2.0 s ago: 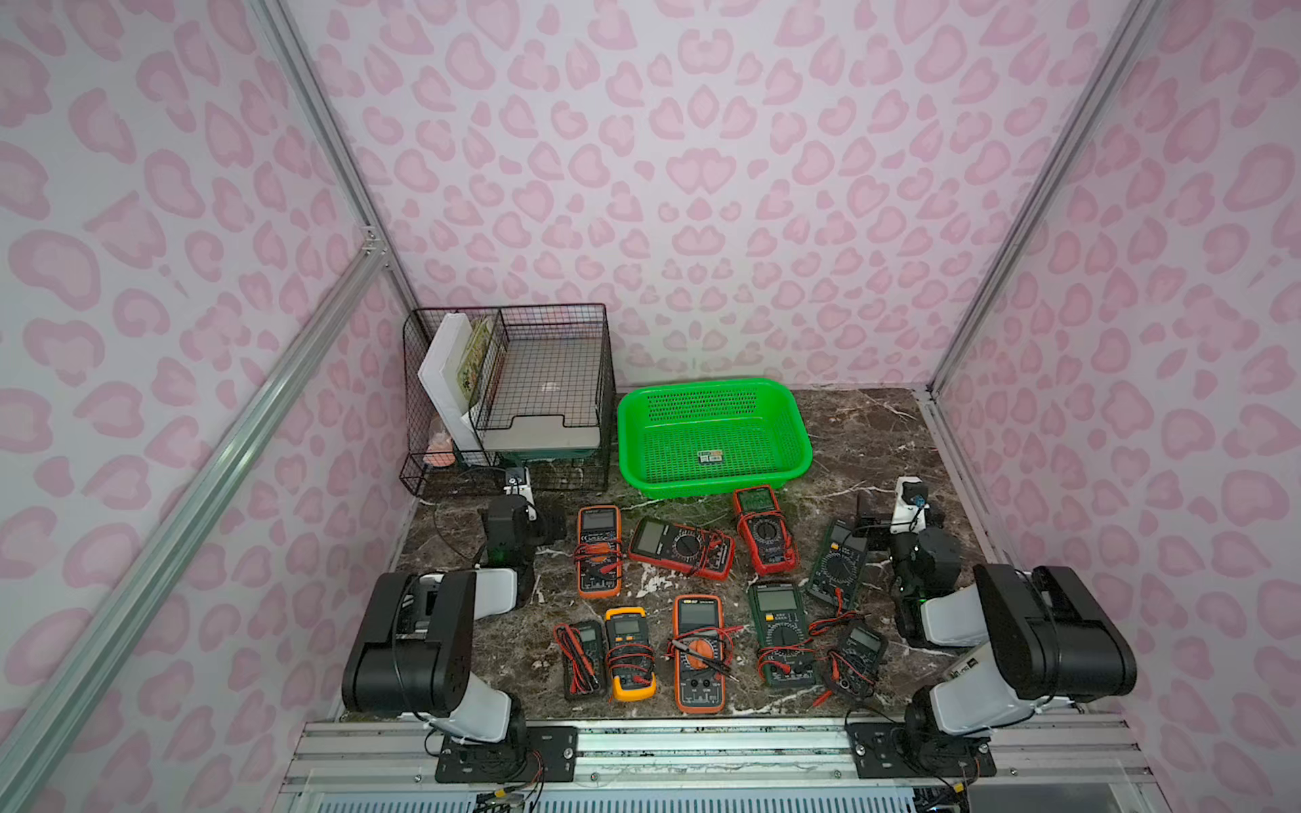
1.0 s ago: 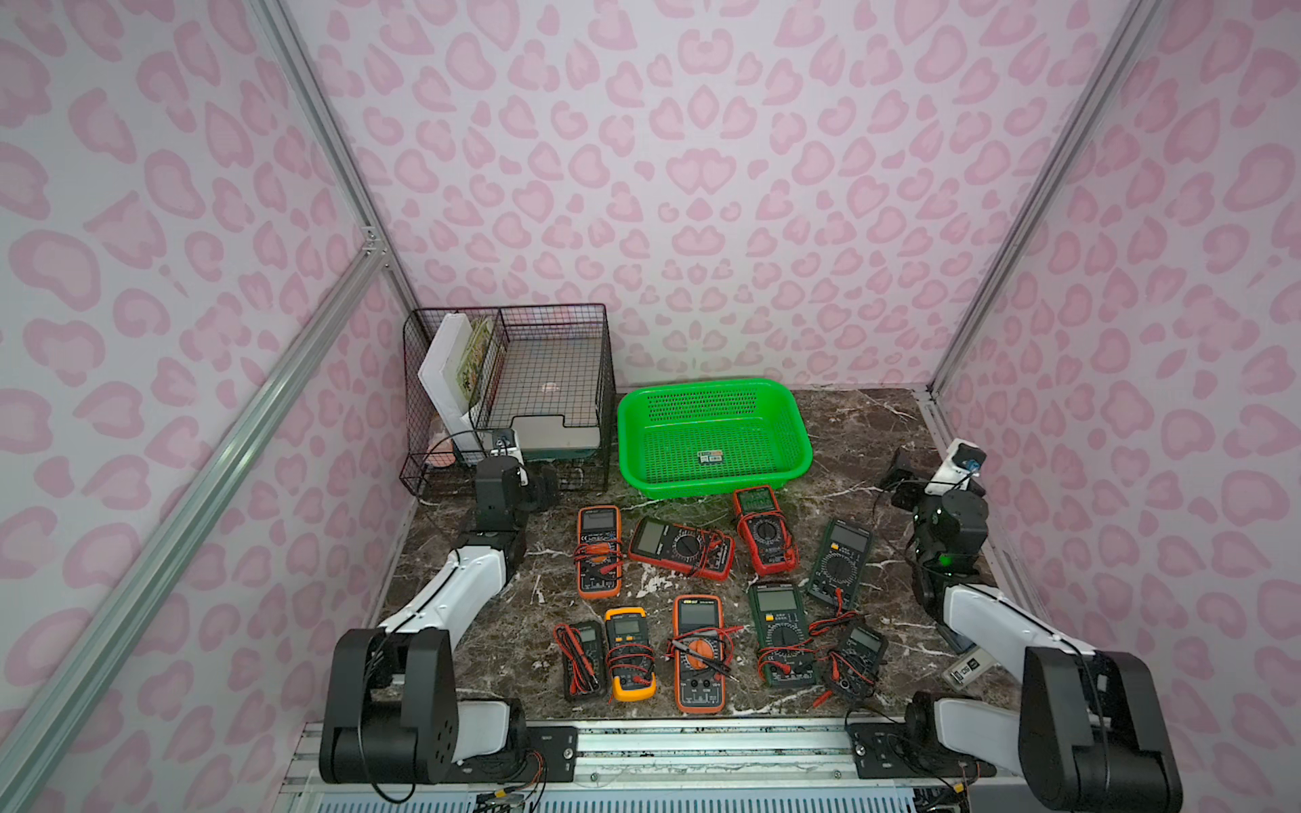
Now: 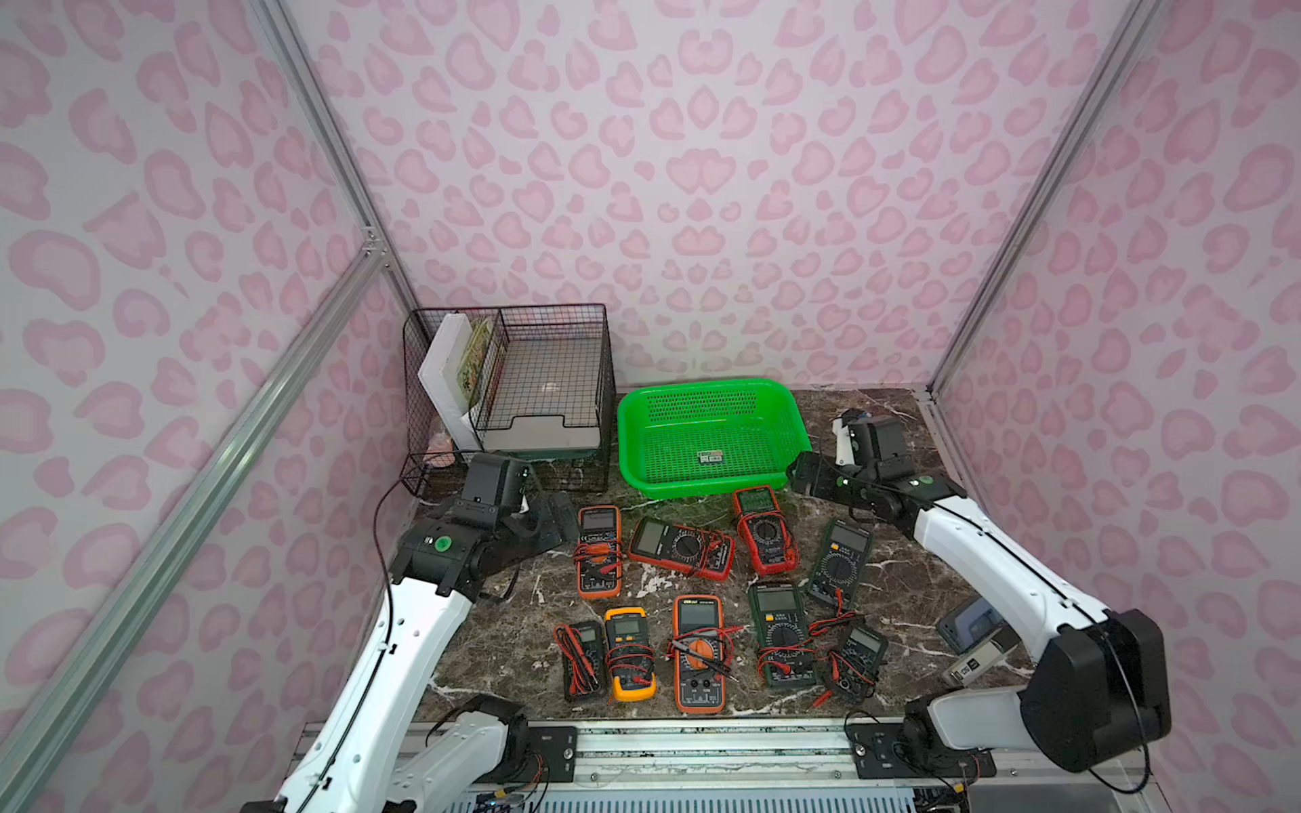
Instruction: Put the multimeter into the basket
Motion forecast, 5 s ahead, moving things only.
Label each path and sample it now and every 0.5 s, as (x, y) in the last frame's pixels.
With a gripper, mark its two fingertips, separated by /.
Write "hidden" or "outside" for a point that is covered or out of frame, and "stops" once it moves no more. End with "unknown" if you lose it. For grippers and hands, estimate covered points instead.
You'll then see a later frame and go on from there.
red multimeter: (764, 528) (764, 528) (764, 528) (764, 528) (768, 528) (776, 527) (780, 478) (773, 446) (764, 423) (759, 418) (762, 432)
robot's left gripper: (522, 540)/(576, 516) (558, 534)/(612, 516) (605, 510)/(657, 498) (614, 505)/(666, 493) (620, 500)/(671, 487) (623, 492)/(674, 479) (630, 477)/(681, 463) stops
robot's right gripper: (788, 470)/(833, 482) (748, 513)/(795, 510) (747, 525)/(793, 518) (745, 538)/(789, 529) (748, 536)/(782, 529) (753, 532)/(792, 525) (760, 495)/(799, 491) (745, 399)/(783, 400) (742, 403)/(779, 404) (741, 426)/(776, 426) (746, 436)/(782, 434)

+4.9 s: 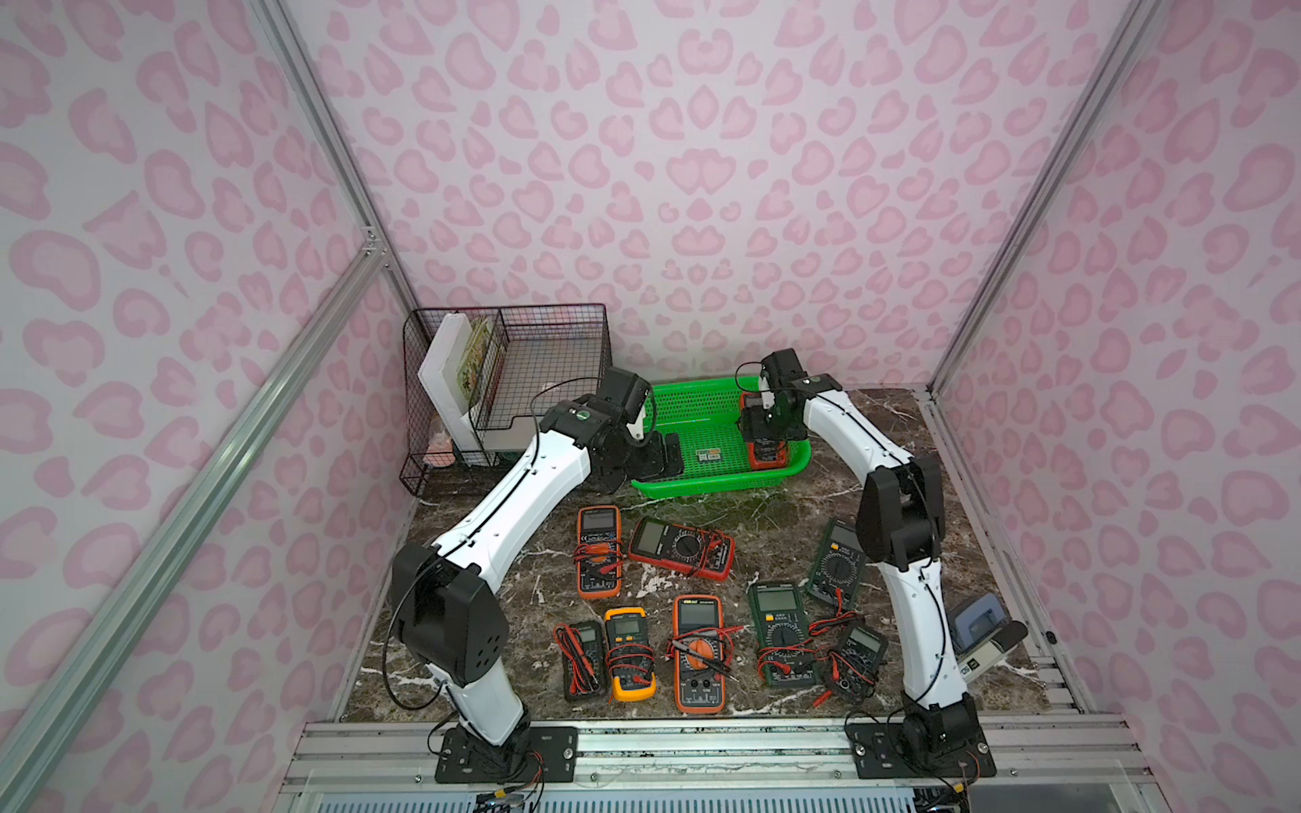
robot's left gripper: (634, 480)/(683, 467) (634, 481)/(684, 468) (633, 478)/(683, 467) (621, 489)/(672, 479) (593, 521)/(647, 506) (564, 560)/(619, 538) (563, 579)/(618, 557) stops
robot's right gripper: (745, 433)/(781, 432) (746, 435)/(787, 434) (745, 413)/(790, 413) (734, 430)/(781, 428) (717, 506)/(765, 499) (703, 607)/(753, 592) (668, 645)/(724, 633) (667, 653)/(724, 645) (675, 660)/(732, 653) stops

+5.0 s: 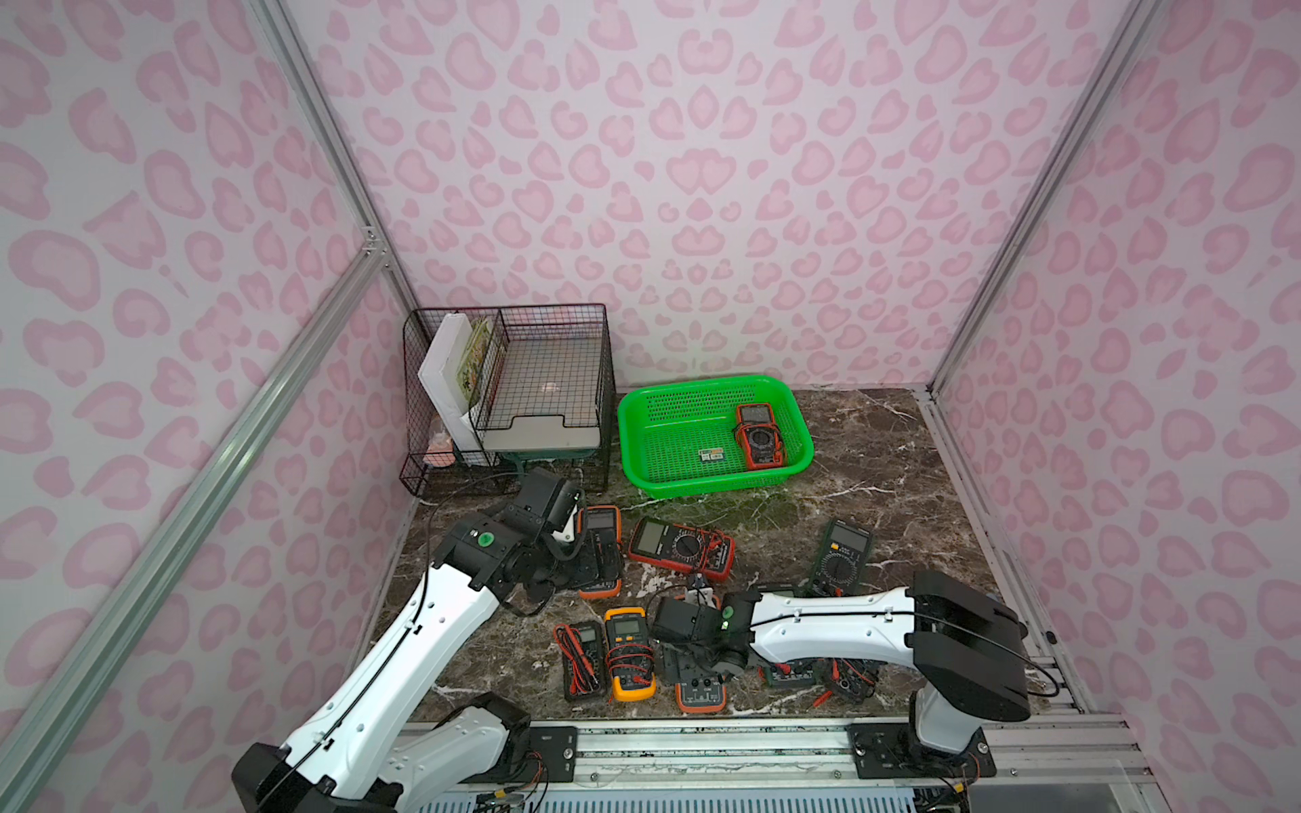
large orange multimeter: (699, 652) (705, 649) (714, 606) (754, 508) (778, 436) (760, 411) (739, 408) (727, 426) (721, 438) stops
robot's left gripper: (569, 583)/(624, 565) (573, 573)/(627, 554) (582, 556)/(636, 539) (594, 535)/(647, 519) (619, 500)/(670, 481) (625, 488)/(676, 473) (619, 494)/(669, 478) stops
robot's right gripper: (674, 662)/(724, 654) (682, 659)/(729, 651) (688, 618)/(738, 613) (724, 512)/(772, 515) (754, 440)/(797, 444) (738, 412)/(778, 414) (715, 409)/(752, 408) (709, 431)/(744, 427) (707, 445)/(742, 439) (704, 437)/(746, 431) (703, 419)/(747, 414)

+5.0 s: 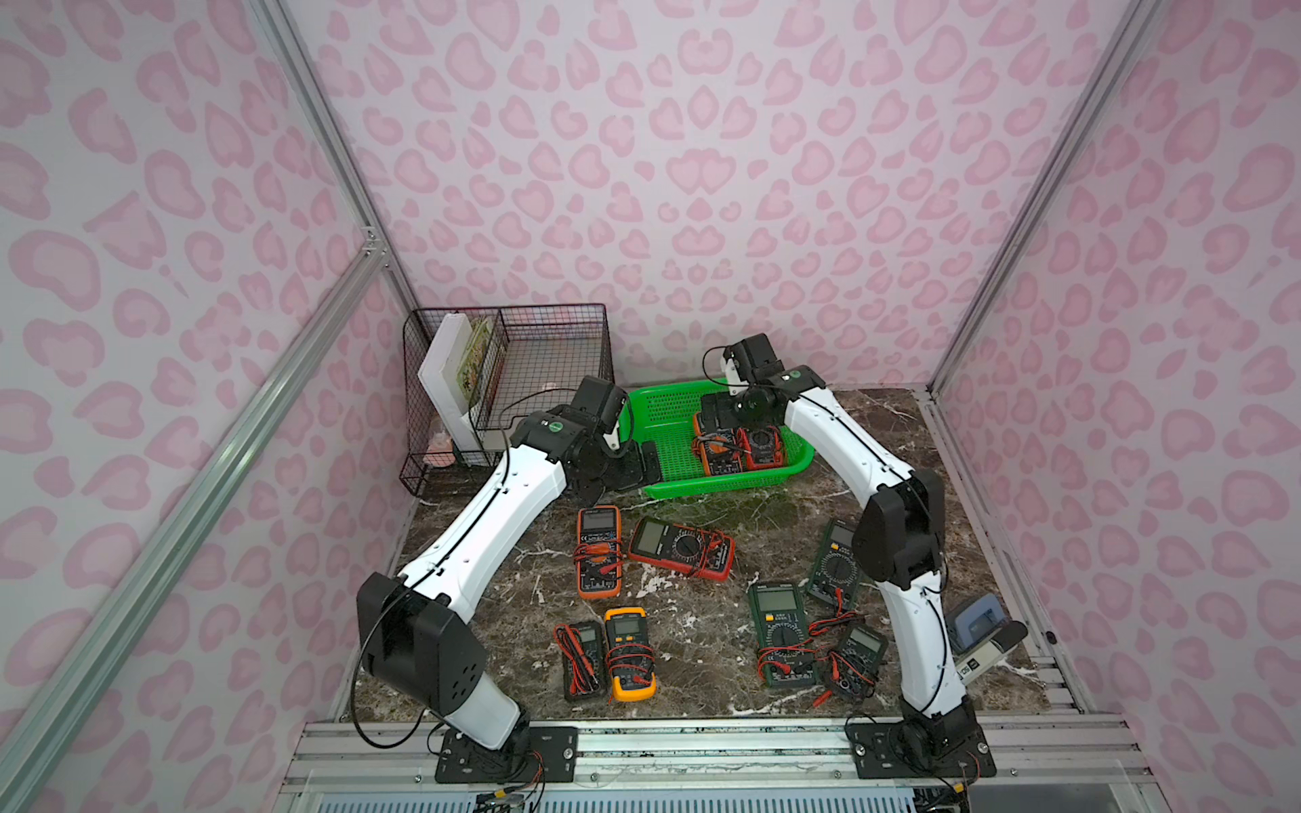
dark green multimeter: (781, 632) (781, 632) (781, 632) (781, 632) (781, 632) (781, 632) (778, 633) (768, 620) (756, 597) (731, 536) (701, 468)
robot's left gripper: (610, 492)/(660, 475) (605, 497)/(656, 483) (601, 512)/(653, 499) (606, 521)/(657, 507) (608, 525)/(660, 511) (606, 530)/(658, 515) (605, 532)/(657, 517) (602, 532)/(654, 517) (599, 523)/(651, 506) (586, 514)/(637, 494) (584, 513)/(634, 491)
robot's right gripper: (703, 418)/(747, 413) (725, 450)/(773, 446) (748, 535)/(798, 530) (755, 594)/(807, 589) (756, 622)/(809, 618) (758, 638)/(811, 635) (754, 644)/(805, 637) (745, 632)/(787, 625) (733, 606)/(776, 599) (716, 544)/(759, 538) (681, 473)/(721, 468)

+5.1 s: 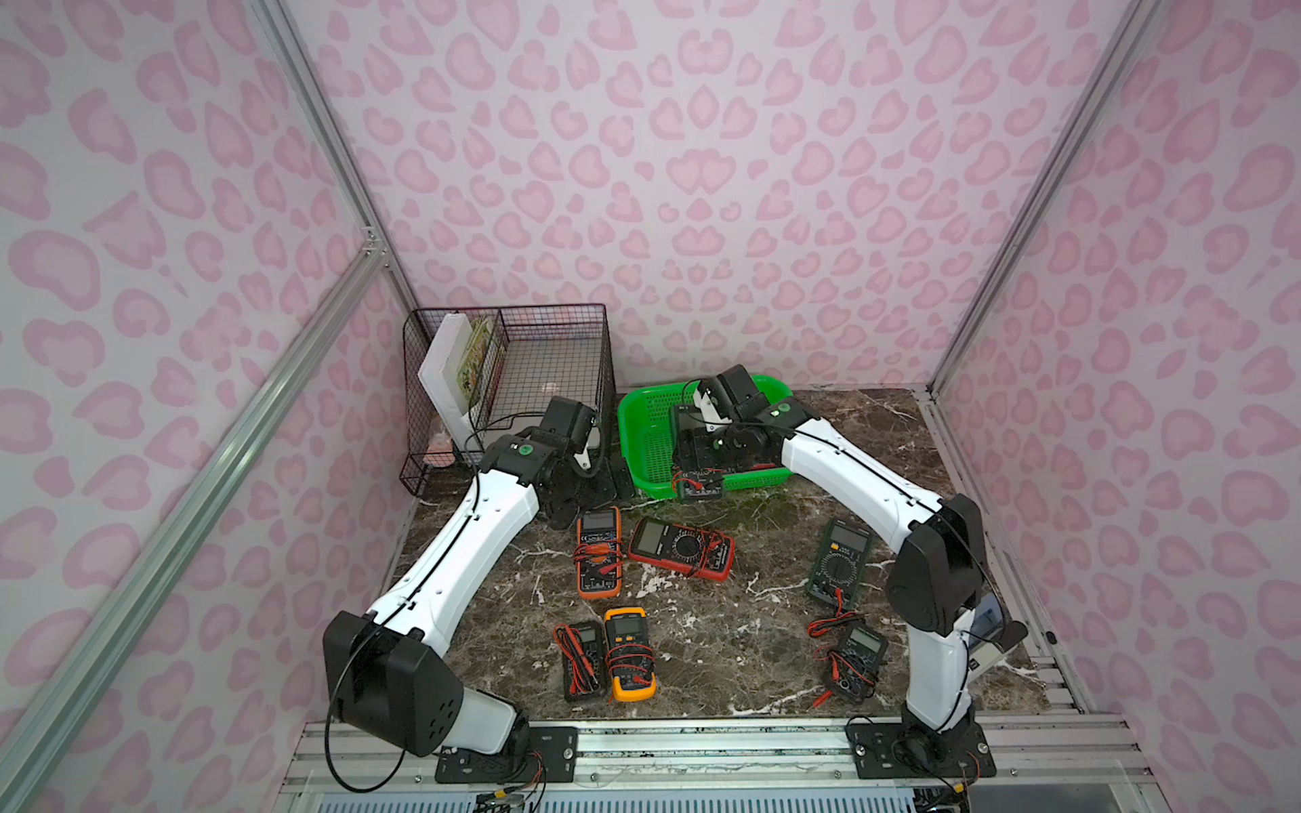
dark green multimeter: (693, 451) (682, 441) (670, 430) (668, 445) stops
robot's right gripper: (675, 458)/(715, 454) (663, 420)/(701, 420) (654, 425)/(690, 423) (652, 450)/(688, 445) (648, 447)/(690, 442) (651, 424)/(694, 419) (693, 491)/(738, 483) (691, 519)/(733, 511) (683, 537)/(725, 529) (677, 574)/(718, 557) (670, 569)/(711, 546)

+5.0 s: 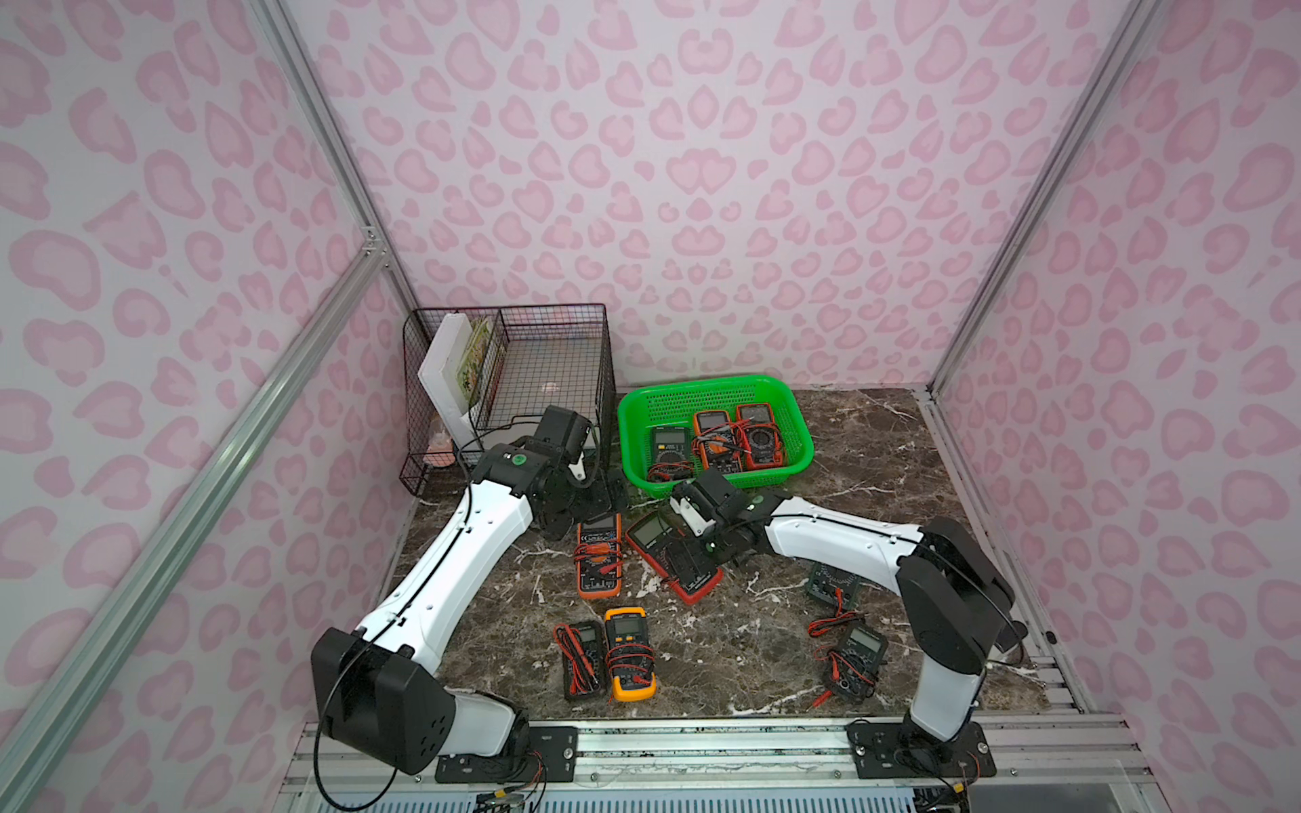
red multimeter: (673, 553) (673, 555) (673, 556) (673, 557) (679, 562) (697, 565) (713, 523) (727, 471) (742, 429) (756, 404) (756, 409)
robot's left gripper: (579, 526)/(630, 504) (575, 526)/(626, 504) (570, 528)/(622, 505) (570, 528)/(621, 504) (570, 525)/(621, 501) (575, 516)/(626, 493) (582, 502)/(632, 478) (587, 497)/(636, 472) (591, 497)/(640, 474) stops
robot's right gripper: (671, 570)/(712, 547) (661, 560)/(701, 534) (658, 571)/(696, 543) (655, 574)/(692, 546) (660, 573)/(691, 548) (678, 578)/(716, 553) (689, 556)/(730, 534) (705, 484)/(748, 472) (725, 426)/(769, 423) (738, 406)/(781, 406) (738, 412)/(780, 410)

